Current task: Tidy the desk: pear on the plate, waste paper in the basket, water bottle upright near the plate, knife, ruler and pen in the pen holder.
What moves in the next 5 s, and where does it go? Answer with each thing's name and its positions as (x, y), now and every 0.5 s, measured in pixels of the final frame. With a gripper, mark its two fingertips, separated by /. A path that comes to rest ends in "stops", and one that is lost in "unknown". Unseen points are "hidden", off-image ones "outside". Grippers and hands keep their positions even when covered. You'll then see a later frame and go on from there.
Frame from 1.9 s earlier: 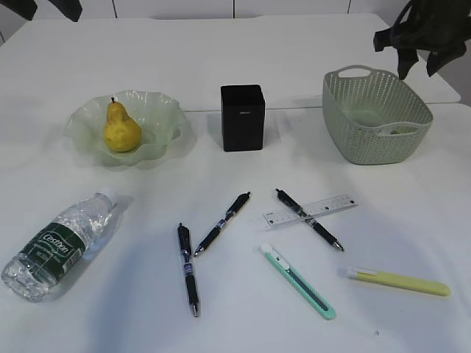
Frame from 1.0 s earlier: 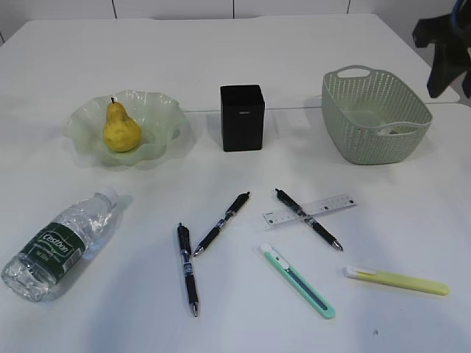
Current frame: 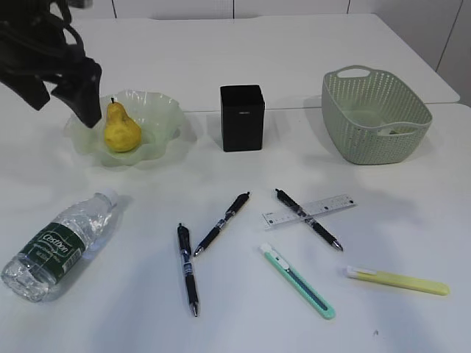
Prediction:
clear water bottle with green label: (60, 245) (60, 245) (60, 245) (60, 245) (60, 245) (60, 245) (60, 245) (60, 245) (54, 240) (47, 211) (40, 176)
robot's left gripper: (42, 105)/(90, 119) (58, 157)/(101, 171) (60, 180)/(101, 195) (50, 196)/(90, 210) (56, 210)/(94, 224) (59, 224)/(96, 237) (61, 228)/(96, 241) (62, 228)/(87, 238) (60, 227)/(80, 237) (59, 211)/(80, 220) (42, 157)/(67, 165)

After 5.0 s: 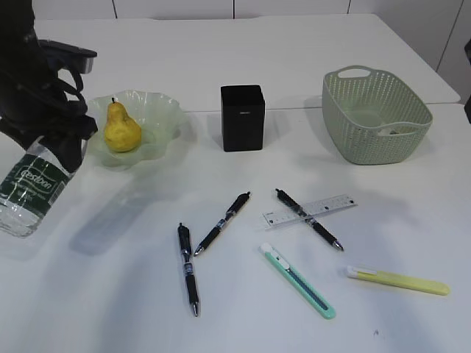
clear water bottle with green label: (40, 176) (36, 164) (59, 111) (60, 77) (54, 55) (66, 94) (81, 144) (88, 152) (92, 157) stops
robot's left gripper: (42, 157)/(67, 165) (31, 147)/(58, 154) (50, 92)/(77, 99) (46, 65)/(74, 66) (47, 29)/(75, 32) (44, 73)/(70, 75) (73, 132)/(96, 134) (86, 148)/(108, 151) (85, 147)/(108, 149) (85, 147)/(108, 149) (79, 139)/(110, 142)

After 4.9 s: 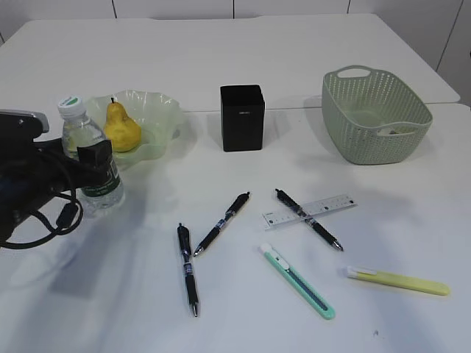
robot's left gripper: (81, 144)/(111, 146) (77, 145)/(108, 148) (82, 146)/(113, 149) (79, 145)/(116, 149) (77, 144)/(114, 148) (66, 123)/(105, 127) (44, 95)/(86, 100) outside/(23, 73) outside outside outside
robot's right gripper: outside outside outside outside outside outside outside outside (469, 121)/outside outside outside

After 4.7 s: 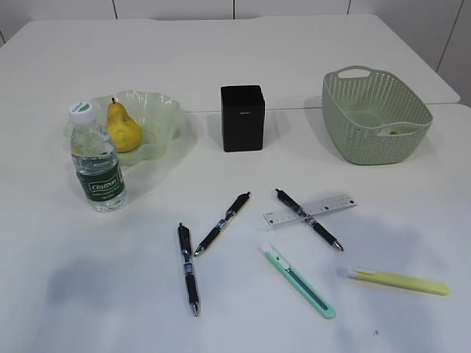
robot's right gripper: outside (466, 232)/outside (426, 261)/(434, 235) (417, 263)/(417, 236) (394, 277)/(392, 252) (370, 264)/(367, 239) (373, 278)/(369, 252) (372, 287)/(368, 261) (378, 285)/(377, 260) stops

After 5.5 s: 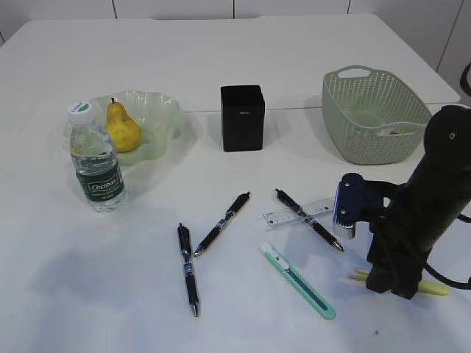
yellow utility knife: (398, 281) (398, 282) (398, 283) (398, 283) (394, 285) (394, 299) (390, 272) (318, 147) (294, 108) (273, 72) (254, 48)
robot's right gripper: (377, 290)/(376, 266) (377, 295)/(377, 271) (379, 300)/(378, 275) (380, 302)/(379, 278) (375, 289)/(375, 278) (369, 292)/(374, 285) (363, 268)/(371, 263) (300, 142)/(308, 140) (280, 45)/(289, 43) (259, 53)/(267, 49) (246, 33)/(254, 31)

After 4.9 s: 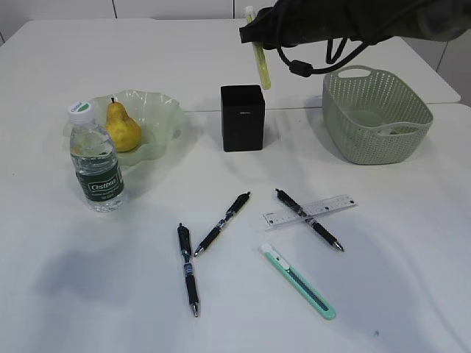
yellow utility knife: (258, 48) (241, 47) (237, 58) (236, 70) (234, 78) (232, 88) (231, 99) (230, 109) stops
robot's right gripper: (249, 35)/(257, 33) (234, 31)/(242, 29) (229, 56)/(236, 54) (228, 62)/(236, 60) (224, 65)/(231, 63) (221, 66)/(234, 62) (220, 50)/(235, 49) (219, 10)/(233, 14) (239, 81)/(251, 83) (279, 92)/(293, 91) (265, 98)/(281, 93)

